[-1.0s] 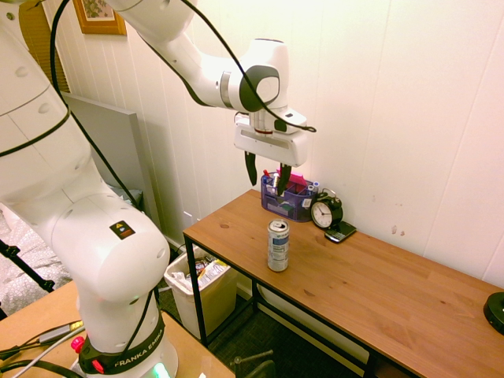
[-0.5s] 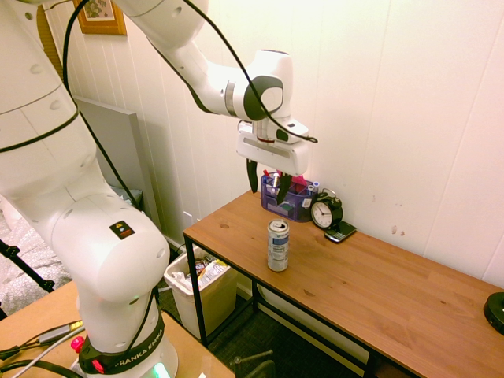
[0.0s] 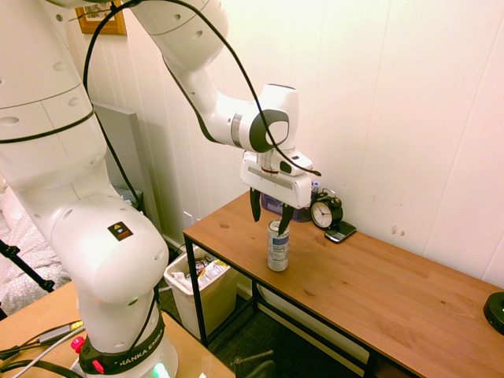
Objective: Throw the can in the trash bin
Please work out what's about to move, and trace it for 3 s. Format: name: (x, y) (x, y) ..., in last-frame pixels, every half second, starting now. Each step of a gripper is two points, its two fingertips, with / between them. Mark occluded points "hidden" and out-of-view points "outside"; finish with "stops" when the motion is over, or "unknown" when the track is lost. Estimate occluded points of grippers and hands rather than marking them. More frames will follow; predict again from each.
silver and blue can: (278, 246) (278, 246) (277, 246) (270, 222) (228, 160) (202, 159) (196, 238)
gripper: (281, 231)/(259, 219) (284, 240)/(263, 227) (286, 240)/(267, 229) (280, 226)/(266, 219) (237, 146)/(224, 144) (204, 148)/(192, 147) (204, 152)/(191, 151)

